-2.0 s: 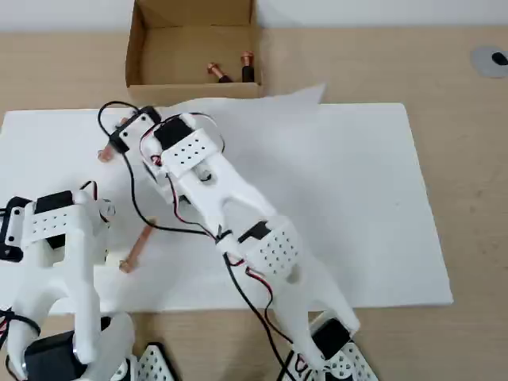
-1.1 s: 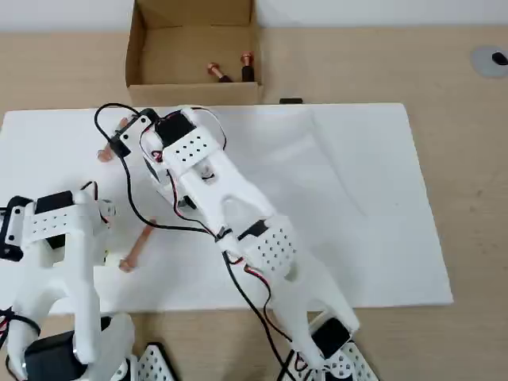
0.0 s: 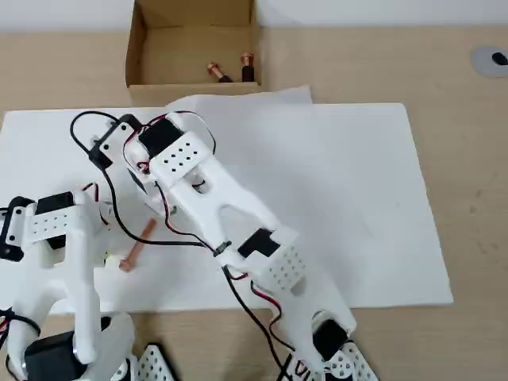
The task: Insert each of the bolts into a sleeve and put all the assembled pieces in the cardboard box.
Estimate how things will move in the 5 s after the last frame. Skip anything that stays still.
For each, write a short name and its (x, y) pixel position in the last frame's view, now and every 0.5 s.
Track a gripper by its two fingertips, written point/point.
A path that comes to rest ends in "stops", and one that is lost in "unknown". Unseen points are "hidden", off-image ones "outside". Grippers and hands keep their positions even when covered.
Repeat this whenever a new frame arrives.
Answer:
white paper sheet: (210, 198) (210, 198) (210, 198) (210, 198) (210, 198) (210, 198) (209, 200) (213, 195) (216, 194) (218, 196) (220, 196)
left gripper: (109, 259)/(106, 227) (109, 259)/(106, 227) (109, 259)/(106, 227) (109, 259)/(106, 227) (109, 259)/(106, 227) (109, 259)/(106, 227) (109, 259)/(106, 227) (109, 259)/(106, 225) (111, 258)/(108, 215) (113, 256)/(110, 208) (114, 253)/(112, 208)
right gripper: (178, 200)/(198, 183) (181, 199)/(202, 180) (185, 198)/(206, 177) (188, 197)/(210, 175) (188, 197)/(210, 175) (187, 198)/(208, 176) (189, 195)/(206, 178) (200, 175)/(213, 165) (230, 166)/(242, 158) (258, 173)/(271, 165) (263, 185)/(275, 178)

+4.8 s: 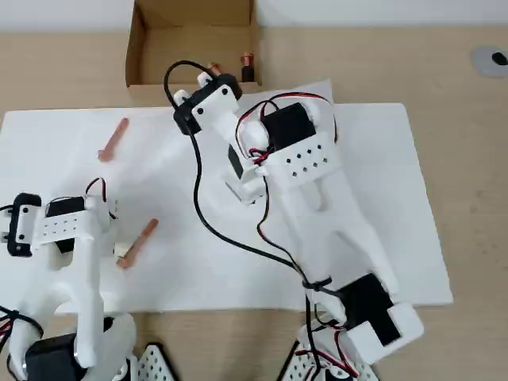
copper bolt: (137, 245) (144, 244) (154, 249) stops
left gripper: (113, 256)/(110, 210) (112, 249)/(113, 201) (103, 244)/(119, 199) (104, 237)/(148, 228) (107, 250)/(152, 267) (110, 249)/(152, 274) (109, 230)/(143, 248) (107, 213)/(137, 229) (110, 220)/(139, 237) (125, 238)/(159, 241) (137, 249)/(169, 242)

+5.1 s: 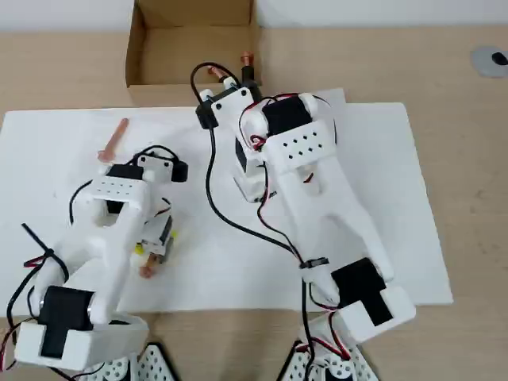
copper bolt: (156, 250) (130, 215) (111, 189) (116, 198) (122, 207) (125, 213) stops
white paper sheet: (221, 197) (221, 199) (220, 201) (219, 203) (217, 205) (217, 206) (217, 206) (217, 206) (217, 206) (212, 215) (210, 217)
left gripper: (140, 251)/(171, 242) (122, 216)/(142, 217) (108, 190)/(121, 200) (112, 197)/(124, 210) (115, 204)/(127, 221) (107, 206)/(128, 209) (94, 214)/(122, 189) (104, 239)/(114, 202) (114, 234)/(112, 197) (110, 229)/(107, 193) (104, 228)/(102, 195)

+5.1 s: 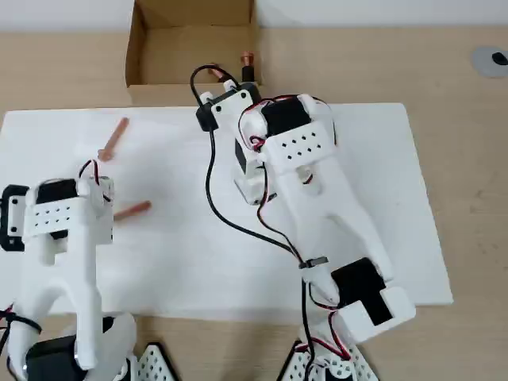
copper bolt: (123, 214) (118, 196) (121, 211) (115, 211) (111, 181) (107, 150) (123, 138) (154, 144) (152, 143) (154, 168) (173, 205)
black sleeve: hidden hidden hidden hidden hidden hidden hidden (230, 199) (190, 224) (185, 228) (188, 233)
white paper sheet: (210, 217) (210, 217) (210, 220) (207, 222) (206, 224) stops
left gripper: (103, 228)/(101, 196) (98, 209)/(94, 184) (109, 218)/(108, 203) (103, 218)/(102, 204) (100, 184)/(106, 175) (98, 150)/(110, 145) (115, 135)/(132, 135) (145, 138)/(160, 139) (144, 135)/(158, 135) (143, 159)/(158, 156) (159, 198)/(177, 198)
right gripper: (268, 185)/(281, 179) (268, 185)/(281, 179) (268, 185)/(281, 179) (268, 185)/(281, 179) (279, 182)/(293, 175) (289, 179)/(304, 171) (288, 178)/(305, 168) (221, 207)/(239, 194) (182, 232)/(199, 217) (176, 236)/(194, 221) (179, 241)/(196, 225)

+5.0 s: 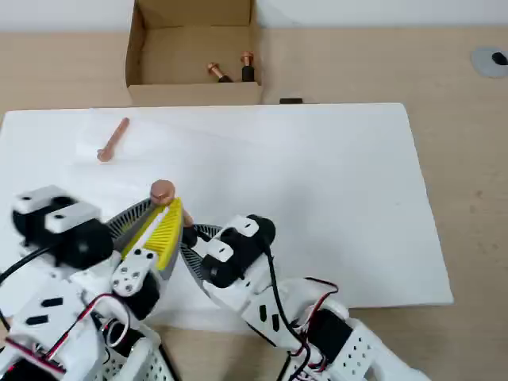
copper bolt: (173, 205) (171, 212) (171, 217) (173, 221) (167, 210) (161, 198) (165, 194) (168, 190) (180, 195) stops
black sleeve: (188, 233) (188, 233) (188, 233) (188, 233) (188, 232) (188, 229) (189, 224) (191, 219) stops
left gripper: (159, 198)/(177, 198) (156, 206)/(175, 206) (156, 210)/(175, 210) (158, 212)/(176, 212) (152, 201)/(170, 200) (147, 190)/(165, 188) (149, 187)/(169, 185) (152, 184)/(172, 182) (164, 188)/(184, 187) (169, 190)/(189, 190) (166, 188)/(184, 187)
right gripper: (179, 241)/(196, 225) (179, 241)/(196, 225) (179, 241)/(196, 225) (180, 241)/(196, 225) (179, 241)/(196, 225) (179, 237)/(196, 222) (181, 232)/(198, 216) (182, 227)/(199, 211) stops

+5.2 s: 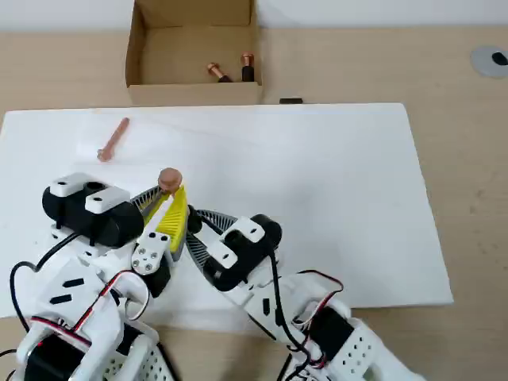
copper bolt: (179, 195) (183, 196) (186, 207) (190, 218) (196, 222) (210, 203) (202, 106) hidden hidden hidden hidden
left gripper: (164, 187)/(182, 186) (168, 188)/(186, 187) (173, 198)/(190, 199) (173, 210)/(196, 216) (164, 215)/(191, 223) (112, 193)/(147, 194) (109, 166)/(139, 160) (101, 182)/(128, 173) (108, 194)/(134, 185) (115, 202)/(141, 193) (121, 210)/(147, 201)
right gripper: (185, 228)/(201, 210) (186, 228)/(202, 211) (186, 228)/(202, 211) (186, 228)/(202, 211) (188, 223)/(204, 207) (199, 201)/(217, 184) (194, 107)/(211, 94) (210, 46)/(224, 39) (217, 43)/(232, 37) (222, 48)/(238, 41) (226, 52)/(244, 46)

